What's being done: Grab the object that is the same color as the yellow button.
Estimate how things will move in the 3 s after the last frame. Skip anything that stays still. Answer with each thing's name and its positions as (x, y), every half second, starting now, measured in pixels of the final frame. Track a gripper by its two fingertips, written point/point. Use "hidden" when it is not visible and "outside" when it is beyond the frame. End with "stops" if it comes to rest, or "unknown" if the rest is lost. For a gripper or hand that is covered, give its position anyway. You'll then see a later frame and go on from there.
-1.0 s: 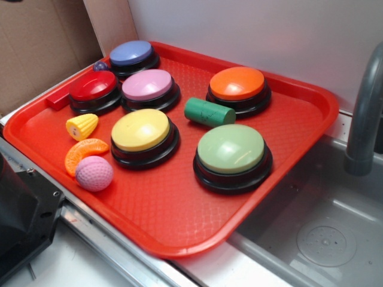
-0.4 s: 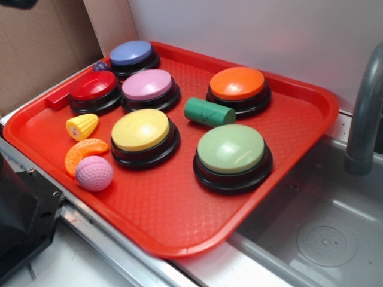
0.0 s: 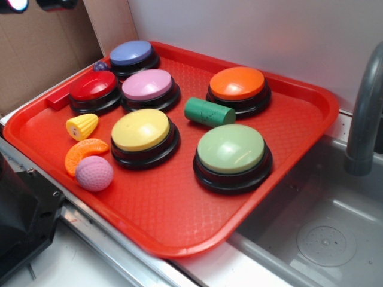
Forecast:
yellow toy corn piece: (82, 127) (82, 127) (82, 127) (83, 127) (85, 102) (87, 71) (90, 41)
robot's right gripper: (21, 17)/(62, 15) (35, 59)/(79, 53) (55, 102)/(95, 99) (65, 130)/(103, 127) (72, 137)/(106, 135) (75, 127)/(105, 127) (88, 52)/(118, 52)

